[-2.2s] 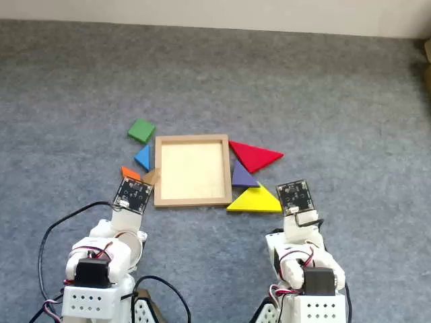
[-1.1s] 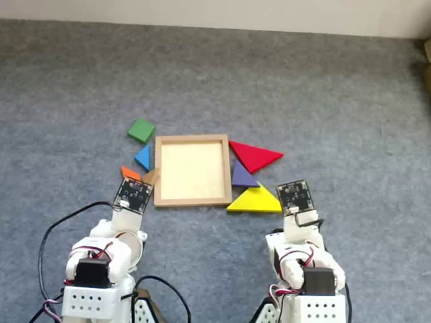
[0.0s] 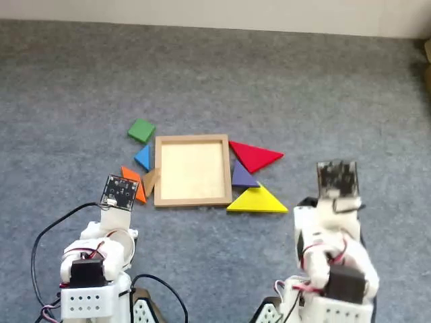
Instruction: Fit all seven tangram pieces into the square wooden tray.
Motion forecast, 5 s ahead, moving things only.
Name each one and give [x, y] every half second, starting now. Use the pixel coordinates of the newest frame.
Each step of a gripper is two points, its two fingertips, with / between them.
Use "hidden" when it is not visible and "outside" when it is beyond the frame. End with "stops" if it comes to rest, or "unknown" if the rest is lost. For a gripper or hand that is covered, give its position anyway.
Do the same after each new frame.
red large triangle: [254, 155] [254, 155] [254, 155] [264, 165] [278, 180] [282, 187] [287, 194] stops
yellow large triangle: [257, 201] [257, 201] [257, 201] [257, 203] [256, 205] [256, 205] [256, 205] [253, 208] stops
left gripper: [112, 234]/[119, 236] [108, 233]/[115, 234] [105, 233]/[112, 233] [105, 232]/[112, 233] stops
right gripper: [319, 219]/[327, 219] [290, 178]/[299, 176] [255, 159]/[264, 156] [259, 156]/[269, 154] [278, 159]/[288, 157] [284, 167]/[297, 165] [290, 175]/[305, 173] [277, 189]/[302, 183] [266, 196]/[299, 189] [268, 191]/[299, 187] [271, 190]/[299, 188]

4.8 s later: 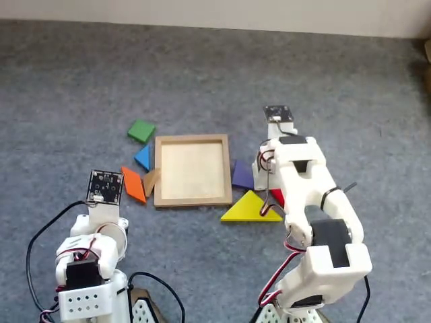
red large triangle: [287, 192] [288, 191] [288, 192] [288, 193] [289, 193] hidden hidden hidden [209, 172] [208, 172] [204, 172]
right gripper: [269, 190]/[299, 187] [273, 190]/[299, 190] [272, 194]/[296, 192] [273, 194]/[296, 193] [266, 193]/[288, 191] [247, 188]/[268, 184] [228, 183]/[249, 178] [213, 177]/[234, 174] [198, 171]/[219, 170] [197, 176]/[218, 172] [198, 179]/[218, 172]

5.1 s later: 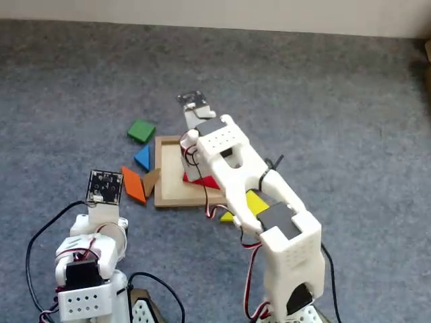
red large triangle: [203, 172] [203, 172] [213, 170] stops
yellow large triangle: [251, 209] [251, 209] [251, 209] [251, 209] [251, 209] [251, 209] [251, 209] [251, 209] [251, 209] [258, 216] [261, 221]
right gripper: [198, 179]/[218, 172] [182, 171]/[198, 162] [205, 170]/[216, 166] [221, 170]/[231, 166] [238, 176]/[248, 172] [262, 207]/[272, 202] [252, 215]/[262, 210] [239, 209]/[249, 204] [235, 206]/[246, 201] [259, 204]/[269, 199] [260, 212]/[273, 204]

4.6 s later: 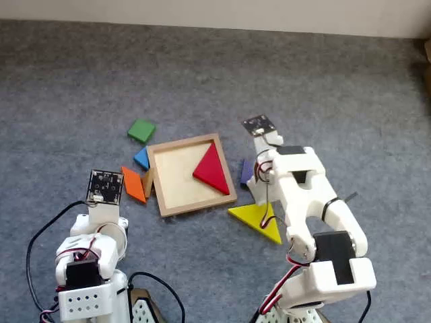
yellow large triangle: [260, 218] [261, 221] [262, 225] [260, 224] [245, 207] [230, 190] [214, 178] [193, 183] [193, 183] [193, 183] [194, 190]
right gripper: [264, 204]/[274, 199] [259, 214]/[273, 205] [254, 225]/[272, 212] [248, 230]/[268, 213] [235, 215]/[252, 197] [223, 200]/[237, 181] [209, 189]/[220, 168] [189, 193]/[197, 170] [197, 167]/[210, 148] [198, 157]/[211, 145] [191, 173]/[201, 165]

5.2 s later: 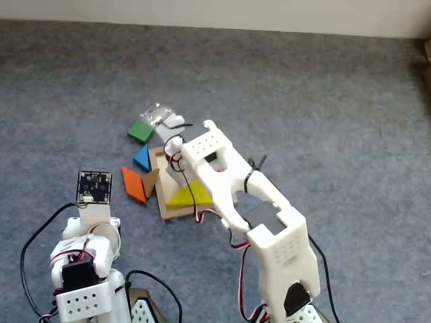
red large triangle: [215, 174] [218, 176] [222, 178] stops
purple medium triangle: hidden hidden [253, 178] hidden [253, 178] hidden hidden [251, 159] stops
square wooden tray: [193, 178] [196, 180] [201, 180] stops
left gripper: [96, 229]/[103, 229] [96, 229]/[103, 229] [96, 229]/[103, 229] [96, 229]/[103, 229] [96, 229]/[103, 229] [96, 229]/[103, 229] [93, 228]/[100, 228] [90, 227]/[97, 227] [89, 219]/[99, 220] [94, 189]/[116, 192] [103, 153]/[139, 159]
right gripper: [188, 183]/[196, 175] [193, 181]/[201, 174] [213, 168]/[222, 163] [221, 169]/[230, 164] [254, 183]/[264, 178] [248, 191]/[258, 187] [255, 188]/[264, 184] [261, 186]/[271, 182] [272, 196]/[282, 193] [284, 214]/[294, 212] [288, 225]/[299, 223]

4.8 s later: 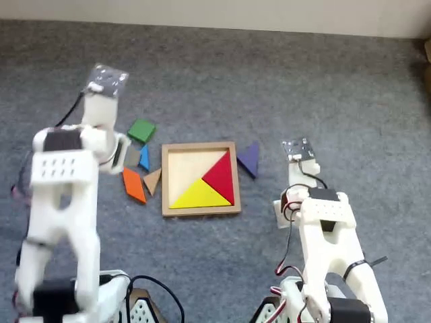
green square: [141, 131] [139, 132] [138, 134] [141, 136] [163, 143] [179, 169] [181, 173] [184, 176] stops
left gripper: [100, 156]/[138, 161] [109, 148]/[141, 154] [118, 139]/[144, 147] [130, 133]/[152, 142] [153, 139]/[177, 151] [165, 163]/[188, 177] [147, 163]/[175, 173] [129, 162]/[163, 168] [129, 164]/[158, 168] [134, 166]/[155, 169] [130, 156]/[148, 162]
right gripper: [288, 224]/[298, 222] [289, 227]/[299, 225] [290, 230]/[300, 229] stops

